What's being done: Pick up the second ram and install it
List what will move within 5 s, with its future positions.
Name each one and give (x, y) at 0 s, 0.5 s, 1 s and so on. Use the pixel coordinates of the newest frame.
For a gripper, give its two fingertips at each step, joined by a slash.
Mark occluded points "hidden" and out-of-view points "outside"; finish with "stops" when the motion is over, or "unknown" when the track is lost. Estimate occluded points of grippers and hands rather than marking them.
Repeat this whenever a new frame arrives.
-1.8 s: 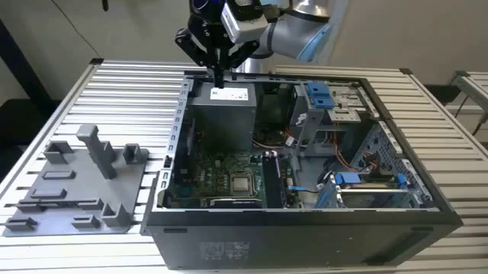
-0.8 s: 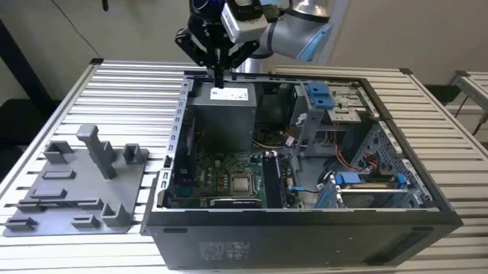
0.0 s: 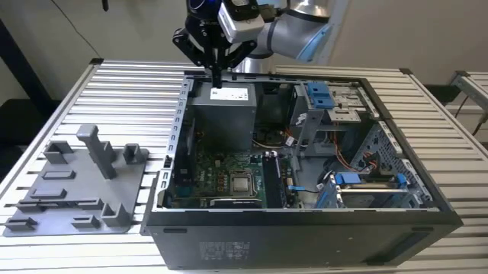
gripper: (217, 84)/(217, 84) (214, 84)/(213, 84) (208, 84)/(208, 84) (203, 84)/(203, 84) (198, 84)/(198, 84) (192, 84)/(192, 84) (185, 84)/(185, 84) (177, 84)/(177, 84) (169, 84)/(168, 84) (160, 84)/(160, 84) (150, 85)/(150, 85)

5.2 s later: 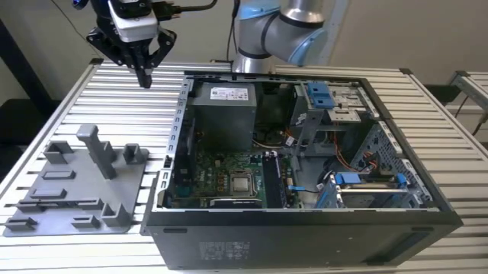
gripper: (146, 85)/(146, 85) (136, 85)/(136, 85) (127, 85)/(126, 85) (117, 85)/(117, 85) (107, 85)/(107, 85) (98, 85)/(97, 85) (89, 85)/(89, 85) (82, 85)/(82, 85) (75, 85)/(75, 85) (61, 85)/(61, 85) (51, 86)/(51, 86)

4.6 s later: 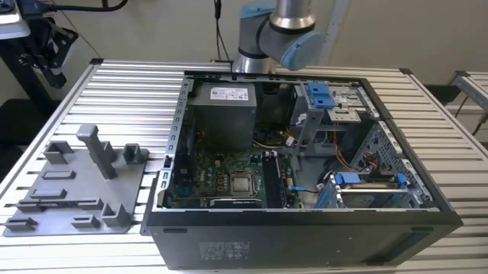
gripper: (59, 86)/(58, 86) (49, 86)/(49, 86) (45, 86)/(45, 86) (43, 87)/(43, 87) (40, 92)/(39, 92) (34, 99)/(34, 99) (27, 107)/(27, 107) (20, 115)/(19, 115) (13, 122)/(12, 122) stops

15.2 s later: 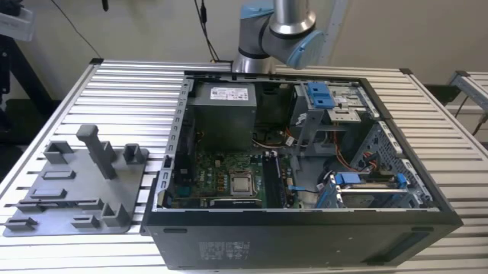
gripper: (5, 130)/(5, 131) (5, 131)/(5, 132) (3, 135)/(3, 135) (4, 140)/(4, 140) (8, 141)/(8, 141) (8, 141)/(8, 141) (8, 141)/(8, 141) (9, 141)/(8, 141) (12, 137)/(5, 145) (15, 132)/(1, 150) (15, 132)/(1, 150)

